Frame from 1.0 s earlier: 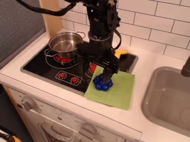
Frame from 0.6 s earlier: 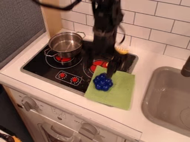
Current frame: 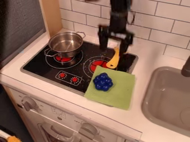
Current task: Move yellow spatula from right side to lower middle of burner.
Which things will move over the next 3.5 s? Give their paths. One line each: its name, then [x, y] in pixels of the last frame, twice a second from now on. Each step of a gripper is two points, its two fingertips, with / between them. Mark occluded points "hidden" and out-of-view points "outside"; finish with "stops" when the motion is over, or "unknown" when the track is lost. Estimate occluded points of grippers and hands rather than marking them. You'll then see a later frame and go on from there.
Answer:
yellow spatula: [116, 58] [117, 55] [115, 52] [108, 60] [87, 69] [73, 77] [69, 78] [66, 80]
black robot gripper: [103, 50]/[122, 56] [106, 55]/[122, 60] [110, 56]/[118, 58] [103, 62]/[111, 64] [83, 69]/[91, 72] [68, 77]/[77, 80] [65, 77]/[75, 82] [54, 74]/[75, 84]

